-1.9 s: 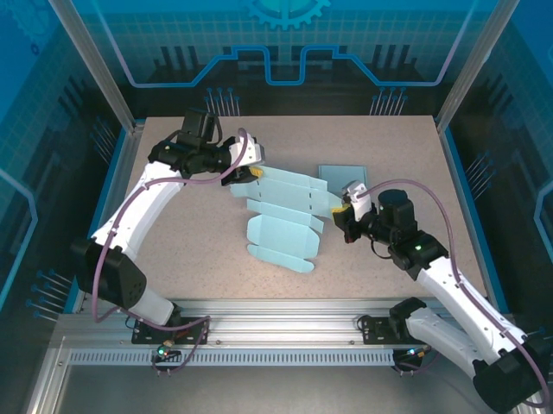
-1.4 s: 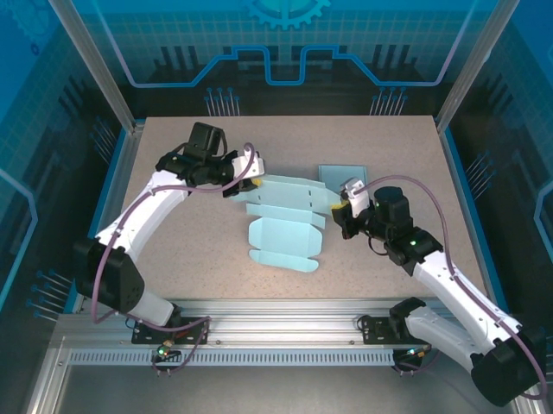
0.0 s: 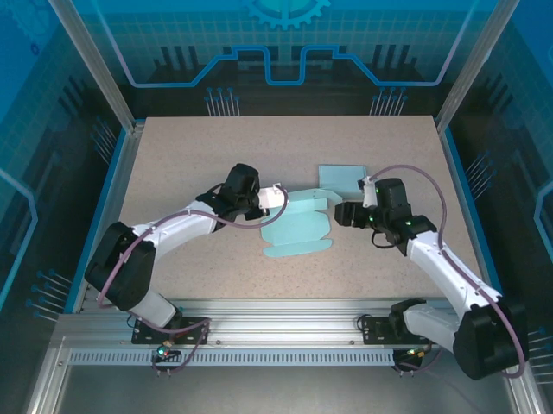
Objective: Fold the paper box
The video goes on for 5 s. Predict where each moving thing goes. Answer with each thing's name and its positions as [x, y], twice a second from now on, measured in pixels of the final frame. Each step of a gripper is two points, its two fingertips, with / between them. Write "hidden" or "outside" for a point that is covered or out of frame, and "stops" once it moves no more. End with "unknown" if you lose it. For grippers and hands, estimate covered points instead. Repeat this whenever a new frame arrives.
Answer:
light blue unfolded paper box blank: [296, 221] [297, 234] [297, 241] [300, 239] [301, 224] [302, 216] [304, 216] [305, 217] [309, 222] [312, 227] [315, 225]
robot's left gripper: [269, 196]/[269, 198] [275, 206]/[275, 207] [278, 206]/[278, 207] [277, 205]/[278, 207] [276, 192]/[276, 193] [277, 193]/[277, 195] [280, 191]/[280, 192] [281, 194]/[281, 195] [288, 207]/[288, 209] [295, 207]/[295, 209] [297, 191]/[297, 194]
robot's right gripper: [338, 210]/[357, 210] [337, 212]/[357, 212] [342, 219]/[362, 222] [344, 214]/[361, 219] [350, 199]/[367, 204] [334, 183]/[352, 186] [319, 183]/[333, 185] [316, 188]/[325, 191] [325, 197]/[334, 200] [330, 202]/[340, 205] [349, 199]/[361, 203]

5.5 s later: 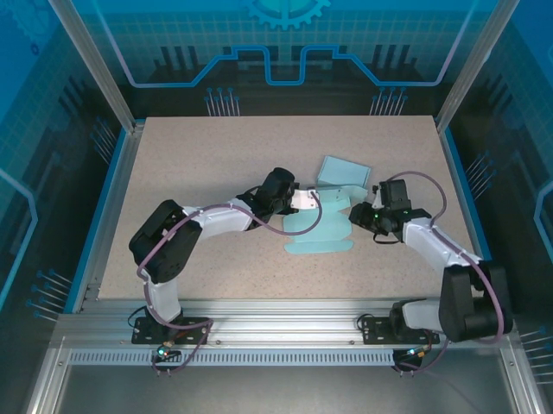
robot's left gripper: [298, 189]/[298, 191] [297, 189]/[297, 192] [297, 190]/[297, 192] [293, 187]/[294, 200] [278, 171]/[284, 191] [277, 157]/[286, 174] [281, 161]/[288, 173] [282, 172]/[289, 182] [285, 176]/[286, 178] [282, 189]/[282, 189] [287, 194]/[287, 194]
robot's right gripper: [353, 216]/[362, 220] [345, 211]/[353, 215] [341, 202]/[346, 204] [342, 203]/[342, 203] [344, 211]/[344, 211] stops

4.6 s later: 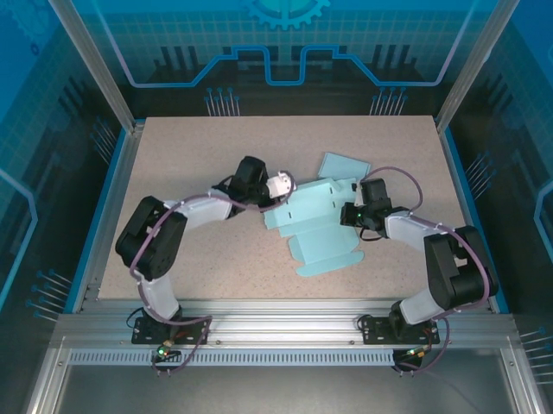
robot's left gripper: [283, 191]/[283, 191] [289, 195]/[289, 195] [292, 190]/[292, 190] [294, 195]/[294, 195] stops
robot's right gripper: [344, 213]/[344, 213] [345, 215]/[345, 215] [349, 205]/[356, 207] [373, 189]/[378, 193] [365, 181]/[370, 184] [379, 167]/[388, 174] [353, 178]/[359, 183] [355, 192]/[362, 197] [363, 197]/[371, 203] [364, 208]/[372, 214] [358, 207]/[366, 211]

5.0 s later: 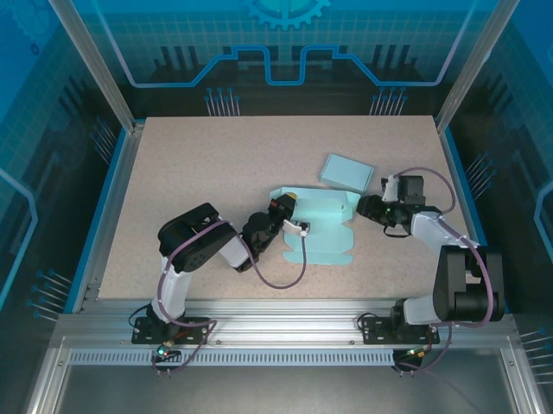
robot's right gripper: [358, 207]/[366, 211] [371, 200]/[380, 203] [373, 188]/[375, 191] [358, 186]/[361, 188] [356, 191]/[358, 193] [351, 193]/[353, 196] [342, 187]/[345, 190] [343, 189]/[350, 194] [369, 191]/[375, 196] [354, 206]/[361, 210] [345, 208]/[355, 211]

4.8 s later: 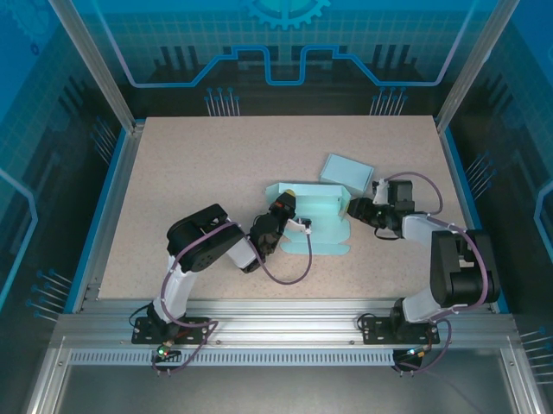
light blue unfolded paper box blank: [314, 216] [314, 216] [315, 215] [316, 214] [318, 216] [321, 220] [324, 224] [326, 228] stops
robot's left gripper: [290, 192]/[290, 193] [290, 192]/[290, 193] [290, 192]/[290, 193] [290, 193]/[290, 193] [296, 191]/[295, 194] [281, 174]/[297, 191] [195, 178]/[232, 182] [207, 214]/[239, 211] [222, 210]/[250, 202] [248, 203]/[274, 199] [258, 199]/[288, 200]
robot's right gripper: [348, 208]/[357, 212] [340, 207]/[351, 210] [337, 200]/[349, 201] [334, 200]/[346, 200] [339, 196]/[342, 196] [339, 198]/[341, 197] [351, 196]/[352, 196] [354, 208]/[356, 208] stops

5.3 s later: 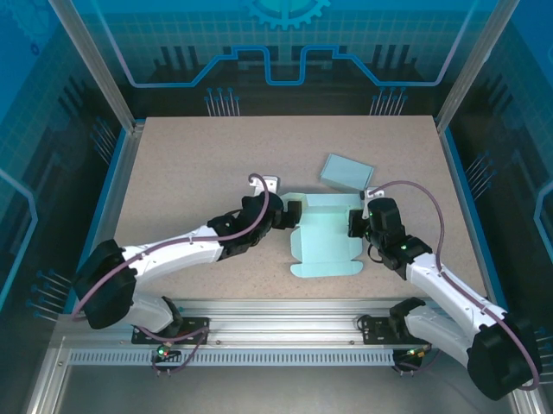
robot's left gripper: [263, 200]/[294, 203] [268, 203]/[298, 206] [243, 225]/[269, 224] [277, 245]/[295, 244] [288, 234]/[303, 235] [293, 222]/[311, 227] [301, 224]/[318, 231] [291, 227]/[308, 235] [246, 222]/[264, 226] [222, 215]/[242, 214] [245, 210]/[266, 213]

